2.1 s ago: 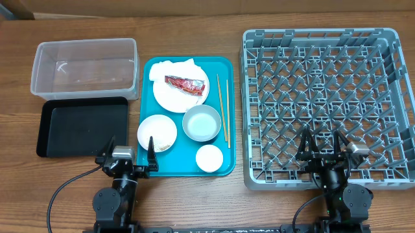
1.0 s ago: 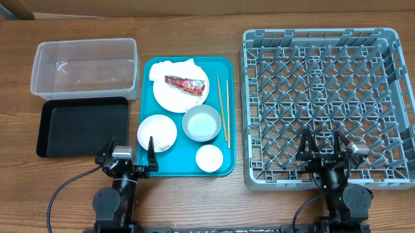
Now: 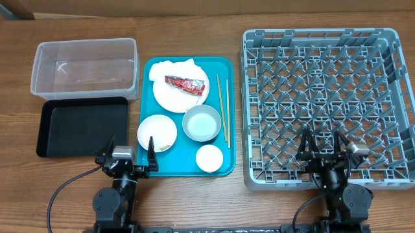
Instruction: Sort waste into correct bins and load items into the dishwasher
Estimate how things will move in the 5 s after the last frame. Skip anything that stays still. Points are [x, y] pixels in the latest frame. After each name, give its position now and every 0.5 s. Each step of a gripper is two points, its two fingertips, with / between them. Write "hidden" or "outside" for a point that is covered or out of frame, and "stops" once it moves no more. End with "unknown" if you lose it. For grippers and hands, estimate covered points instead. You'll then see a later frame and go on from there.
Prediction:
red wrapper: [185, 85] [185, 85] [185, 85] [185, 85] [185, 85] [185, 85] [185, 85] [186, 84] [186, 84] [163, 77] [123, 72]
white crumpled napkin: [176, 81] [176, 81] [176, 81] [176, 81] [176, 81] [176, 81] [176, 81] [177, 81] [179, 81] [153, 76] [112, 74]
robot's left gripper: [115, 136]/[150, 138] [115, 136]/[150, 137] [113, 129]/[150, 133] [114, 90]/[153, 97] [140, 49]/[174, 60] [161, 54]/[191, 57] [172, 84]/[198, 72] [177, 91]/[201, 78] [188, 87]/[188, 87] [138, 47]/[139, 47] [104, 69]/[125, 49]
robot's right gripper: [306, 130]/[335, 132] [306, 130]/[336, 132] [313, 126]/[347, 125] [317, 113]/[355, 112] [317, 98]/[355, 99] [301, 95]/[334, 96] [299, 102]/[331, 102] [295, 106]/[326, 108] stops

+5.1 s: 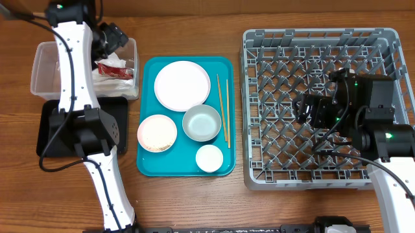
pink bowl: [157, 133] [157, 133] [157, 133] [157, 133] [157, 133] [145, 126] [125, 115] [110, 107] [98, 99] [91, 94] [108, 88]
rice: [158, 137] [158, 137] [158, 137] [158, 137] [158, 137] [144, 131] [122, 120] [111, 121] [103, 126] [98, 128] [98, 128]
robot's left gripper: [100, 68]/[122, 47] [107, 49]/[138, 39] [157, 109]/[185, 112] [171, 134]/[191, 141] [173, 143]/[177, 144] [171, 144]/[171, 144] [148, 111]/[148, 111] [110, 103]/[110, 103] [85, 95]/[85, 95] [81, 91]/[81, 91] [109, 85]/[109, 85]
robot's right gripper: [295, 105]/[326, 107] [295, 104]/[326, 107] [295, 106]/[325, 110] [294, 107]/[325, 111] [294, 107]/[325, 112] [292, 107]/[322, 112] [292, 106]/[322, 110] [290, 108]/[320, 112] stops

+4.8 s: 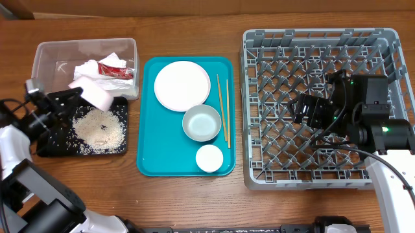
pink bowl: [91, 93] [132, 79] [148, 114] [156, 130] [161, 139] [163, 142] stops
white cup: [209, 158] [209, 158] [209, 158] [209, 158] [209, 158] [209, 158] [209, 158] [209, 158] [216, 143] [222, 107] [224, 99]
robot's left gripper: [84, 89]/[84, 89] [135, 74]/[135, 74] [162, 115]/[162, 115] [175, 136]/[175, 136] [180, 141]/[181, 141] [174, 138]/[188, 141] [195, 130]/[208, 135] [200, 146]/[209, 151] [202, 147]/[202, 147] [210, 105]/[210, 105] [214, 98]/[214, 98]
robot's right gripper: [290, 108]/[319, 112] [289, 108]/[318, 113] [289, 109]/[318, 113] [289, 110]/[318, 114] [289, 111]/[318, 115] [289, 111]/[318, 115] [289, 110]/[318, 114] [289, 110]/[318, 114] [282, 109]/[309, 112] [240, 102]/[253, 89] [237, 104]/[238, 91]

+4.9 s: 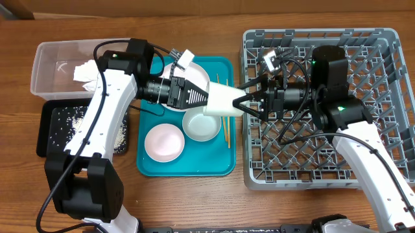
white cup: [224, 100] [220, 95] [225, 93] [248, 96] [264, 116] [264, 144] [265, 166] stops
grey bowl: [202, 123] [202, 123] [202, 123] [202, 123] [202, 123] [202, 123] [202, 123] [202, 123] [214, 110] [244, 79] [275, 48]
robot's left gripper: [213, 99]/[213, 99] [212, 94]/[212, 94] [213, 94]/[213, 94] [210, 90]/[211, 92] [173, 81]/[189, 83] [164, 82]/[182, 84] [164, 81]/[181, 83] [134, 56]/[156, 57] [123, 54]/[158, 55] stops
robot's right gripper: [237, 103]/[238, 90] [233, 102]/[233, 89] [222, 106]/[223, 93] [254, 88]/[260, 85] [263, 151]/[284, 153] [264, 161]/[287, 164] [244, 122]/[272, 125] [212, 124]/[229, 127] [214, 129]/[219, 131] [227, 126]/[227, 126] [287, 64]/[287, 64]

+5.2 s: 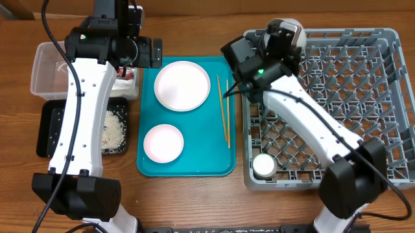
pink bowl: [164, 142] [164, 142] [164, 142] [164, 142] [164, 142] [164, 138] [177, 129] [233, 105] [284, 89] [275, 102] [266, 115]
grey bowl: [287, 36] [284, 39] [274, 47] [262, 66] [259, 71] stops
robot's right gripper: [302, 52]/[302, 52] [293, 48]/[293, 48] [283, 58]/[284, 58] [246, 76]/[264, 69] [185, 87]/[211, 80] [180, 138]/[189, 137] [187, 139]/[187, 139] [279, 101]/[280, 101] [300, 95]/[301, 95] [288, 103]/[290, 102] [240, 112]/[271, 103]

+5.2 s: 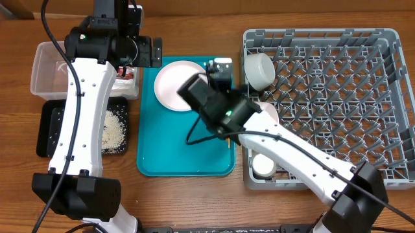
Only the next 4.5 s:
pale pink plate: [182, 85] [182, 85] [183, 89] [186, 98] [280, 45] [313, 30] [307, 41] [300, 51] [298, 56] [298, 56]
robot's right gripper: [206, 91]/[239, 89] [197, 94]/[212, 97] [199, 104]/[206, 106] [216, 100]/[216, 100] [339, 48]/[339, 48] [328, 48]/[328, 48] [304, 58]/[325, 54] [261, 37]/[284, 35] [210, 93]/[226, 92] [211, 110]/[226, 109]

